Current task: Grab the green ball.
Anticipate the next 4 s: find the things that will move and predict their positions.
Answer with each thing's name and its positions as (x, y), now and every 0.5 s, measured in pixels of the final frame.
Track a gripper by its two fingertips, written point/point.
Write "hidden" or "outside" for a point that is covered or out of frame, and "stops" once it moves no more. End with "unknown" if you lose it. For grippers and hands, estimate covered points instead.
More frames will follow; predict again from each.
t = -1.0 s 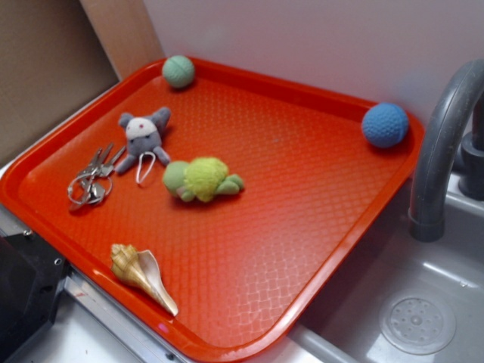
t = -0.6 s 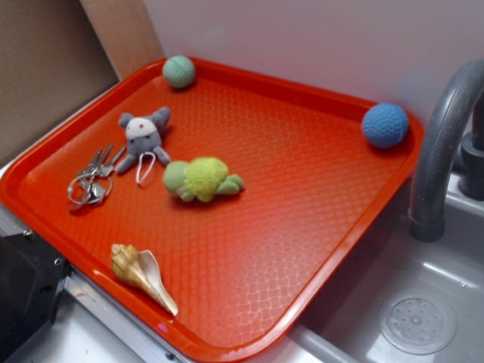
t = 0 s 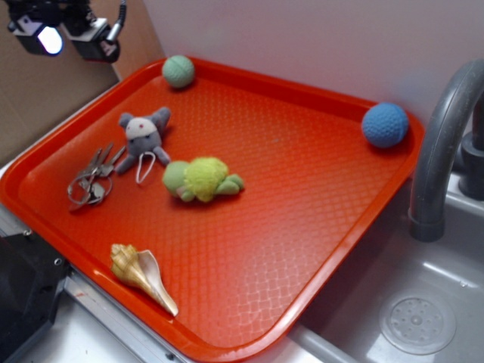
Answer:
green ball: (178, 72) (178, 72) (178, 72) (178, 72) (178, 72) (178, 72) (181, 73) (172, 72) (121, 61)
robot's right gripper: (57, 48)/(103, 53) (109, 76)/(146, 84) (109, 75)/(146, 83) (127, 77)/(163, 84) (146, 66)/(182, 73) (163, 72)/(200, 77) (171, 77)/(198, 80) (173, 82)/(195, 85) (118, 66)/(142, 70)

